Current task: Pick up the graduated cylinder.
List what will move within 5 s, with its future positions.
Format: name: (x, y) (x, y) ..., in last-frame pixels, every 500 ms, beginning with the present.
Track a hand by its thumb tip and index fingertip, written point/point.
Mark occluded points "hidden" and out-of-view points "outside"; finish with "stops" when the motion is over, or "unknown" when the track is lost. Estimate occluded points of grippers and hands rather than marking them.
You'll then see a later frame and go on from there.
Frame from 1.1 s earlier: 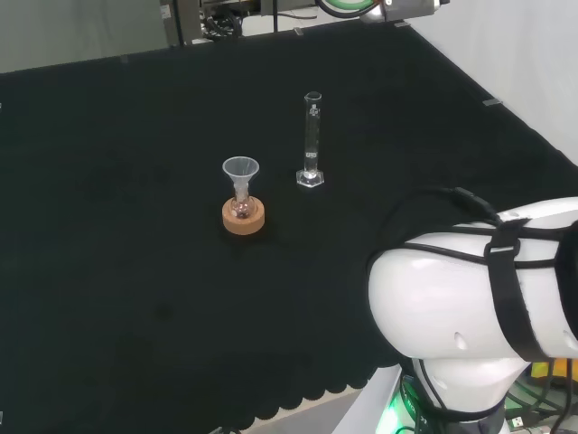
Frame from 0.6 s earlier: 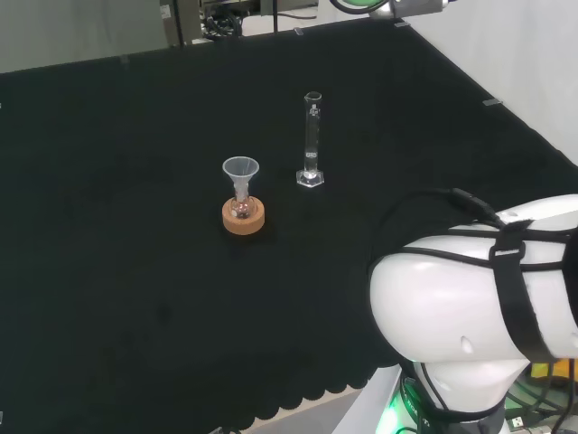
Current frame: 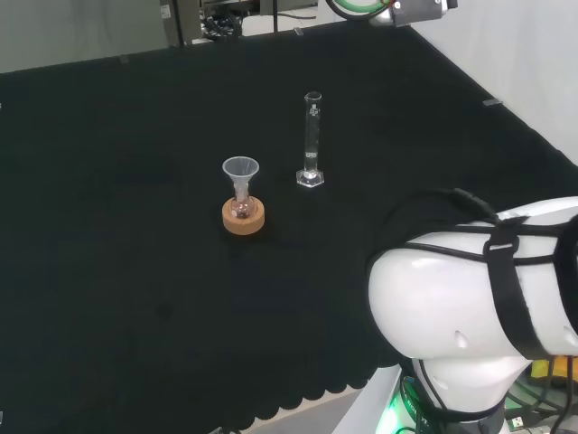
five-fingered robot hand: outside outside outside (342, 55)/(350, 24) (343, 80)/(351, 47) (348, 78)/(355, 45) (346, 73)/(353, 39) (330, 111)/(334, 81) (326, 124)/(331, 94) (320, 130)/(322, 100) (313, 136)/(315, 104)

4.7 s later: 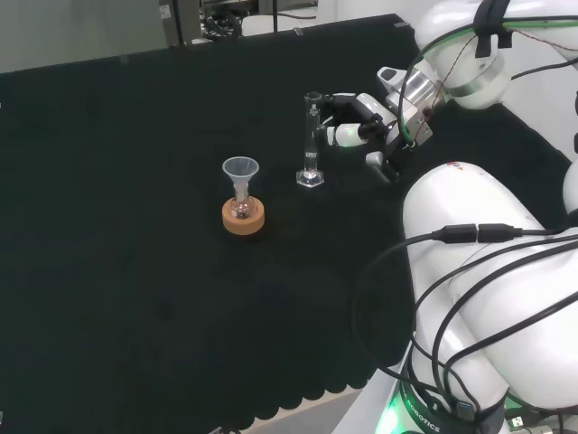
five-fingered robot hand: (317, 133)/(319, 102) (310, 137)/(312, 106) (304, 141)/(304, 110) (299, 143)/(298, 115) (300, 144)/(298, 117) (302, 144)/(299, 119) (303, 145)/(300, 121) (304, 144)/(301, 120) (304, 143)/(301, 121) (303, 143)/(303, 123) (302, 137)/(304, 117)

